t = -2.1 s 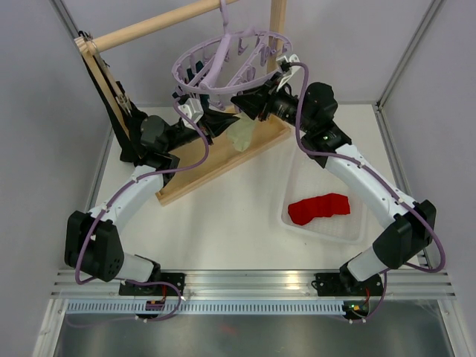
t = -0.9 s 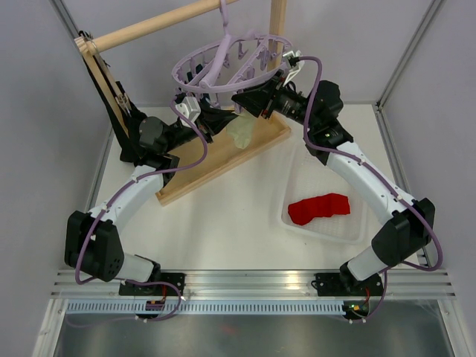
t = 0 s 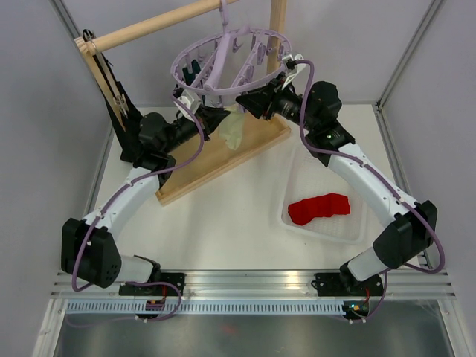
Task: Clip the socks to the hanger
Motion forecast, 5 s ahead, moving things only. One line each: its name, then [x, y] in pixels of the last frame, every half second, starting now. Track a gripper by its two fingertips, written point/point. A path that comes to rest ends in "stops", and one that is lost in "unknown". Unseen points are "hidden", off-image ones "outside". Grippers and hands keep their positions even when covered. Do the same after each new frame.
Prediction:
pale yellow sock: [229, 125] [226, 110] [228, 105] [232, 106] [234, 107] stops
purple round clip hanger: [231, 62] [228, 58] [225, 53] stops
dark teal sock: [192, 83] [183, 76] [180, 71] stops
black garment on wooden hanger: [122, 112] [120, 112] [117, 110] [114, 108] stops
robot's left gripper: [229, 110]/[229, 110] [225, 87]/[225, 87] [229, 84]/[229, 84] [234, 88]/[234, 88] [238, 90]/[238, 90] stops
robot's right gripper: [238, 98]/[243, 94] [247, 99]/[252, 95] [250, 97]/[255, 94] [246, 100]/[255, 95] [244, 102]/[254, 96] [248, 104]/[262, 95] [258, 102]/[273, 94] [258, 108]/[270, 100] [259, 115]/[272, 105] [258, 107]/[269, 98] [247, 105]/[257, 96]

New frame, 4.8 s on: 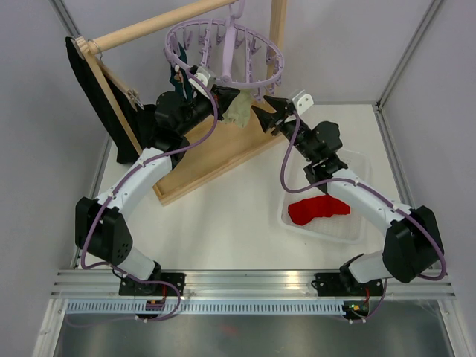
robot's right gripper: [252, 106]/[263, 97] [245, 103]/[256, 93] [244, 99]/[254, 90] [245, 95]/[252, 90] [248, 91]/[248, 91] [248, 89]/[248, 89] [247, 89]/[247, 89] [250, 90]/[250, 90] [249, 92]/[251, 92] [247, 92]/[257, 92] [252, 93]/[263, 92]

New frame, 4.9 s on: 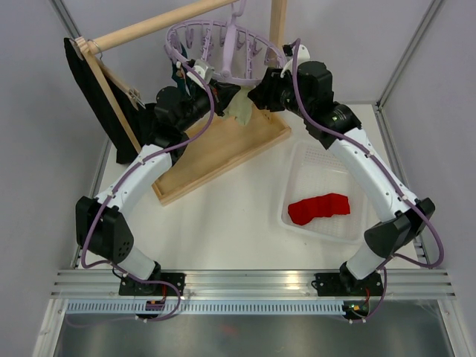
pale yellow sock: [237, 104] [237, 104] [237, 104] [237, 103] [237, 102] [237, 102] [237, 102] [237, 102] [237, 105] [235, 116] [234, 127]
dark teal sock: [181, 72] [181, 72] [181, 72] [181, 72] [181, 72] [181, 72] [181, 72] [181, 72] [181, 73] [181, 76] [181, 82]
robot's left gripper: [239, 86]/[239, 86] [239, 86]/[239, 86] [239, 86]/[239, 86] [239, 85]/[239, 85] [240, 83]/[240, 83] [240, 83]/[240, 83] [240, 83]/[240, 83] [241, 82]/[241, 82] [241, 83]/[241, 83] [238, 101]/[238, 101] [240, 117]/[240, 117]
robot's right gripper: [250, 94]/[261, 93] [253, 91]/[266, 88] [252, 94]/[265, 88] [251, 94]/[265, 86] [249, 93]/[264, 85] [249, 92]/[264, 83] [246, 92]/[262, 84] [251, 88]/[261, 84] [253, 88]/[260, 85] [250, 92]/[257, 90] [243, 94]/[249, 91]

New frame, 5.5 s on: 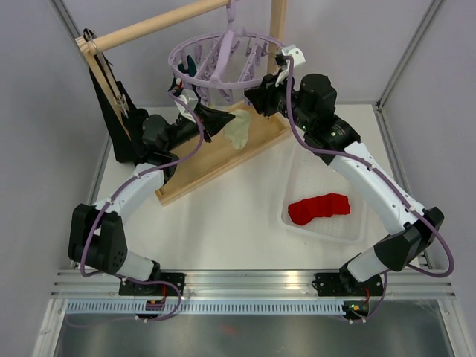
pale yellow sock: [233, 126] [237, 127] [240, 124] [243, 124] stops
robot's left gripper: [234, 114]/[234, 114] [237, 115]/[237, 115] [240, 110]/[240, 110] [242, 110]/[242, 110] [246, 110]/[246, 110] stops

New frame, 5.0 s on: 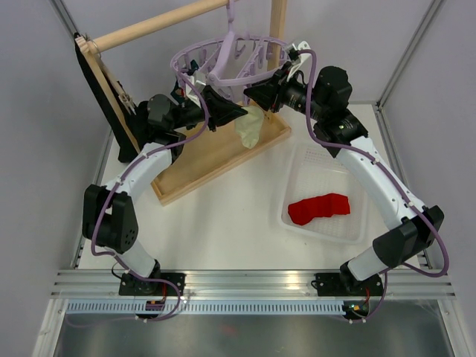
dark teal sock: [184, 84] [184, 85] [184, 85] [184, 84] [185, 84] [185, 83] [188, 84] [190, 84] [195, 84] stops
robot's left gripper: [247, 110]/[247, 110] [248, 111]/[248, 111] [248, 110]/[248, 110] [248, 107]/[248, 107] [248, 105]/[248, 105] [246, 99]/[246, 99] [244, 99]/[244, 99] [242, 111]/[242, 111] [239, 104]/[239, 104] [238, 107]/[238, 107] [238, 111]/[238, 111]

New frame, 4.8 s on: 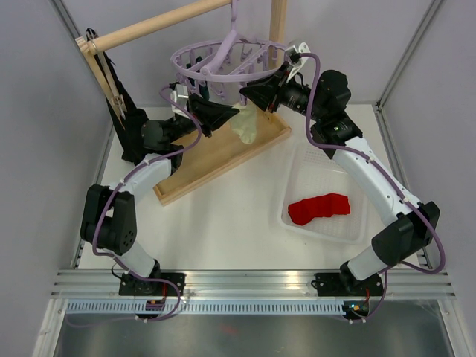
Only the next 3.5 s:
pale yellow sock: [239, 120] [237, 120] [235, 121] [236, 120] [238, 119] [236, 118] [230, 118] [229, 117]
robot's left gripper: [238, 108]/[238, 108] [237, 110]/[237, 110] [235, 104]/[235, 104] [237, 103]/[237, 103] [237, 103]/[237, 103] [236, 103]/[236, 103] [227, 107]/[227, 107] [223, 105]/[223, 105]
robot's right gripper: [242, 89]/[246, 85] [242, 87]/[245, 84] [240, 87]/[244, 84] [241, 87]/[244, 84] [241, 86]/[244, 83] [242, 85]/[245, 82] [245, 81]/[248, 79] [246, 79]/[249, 77]

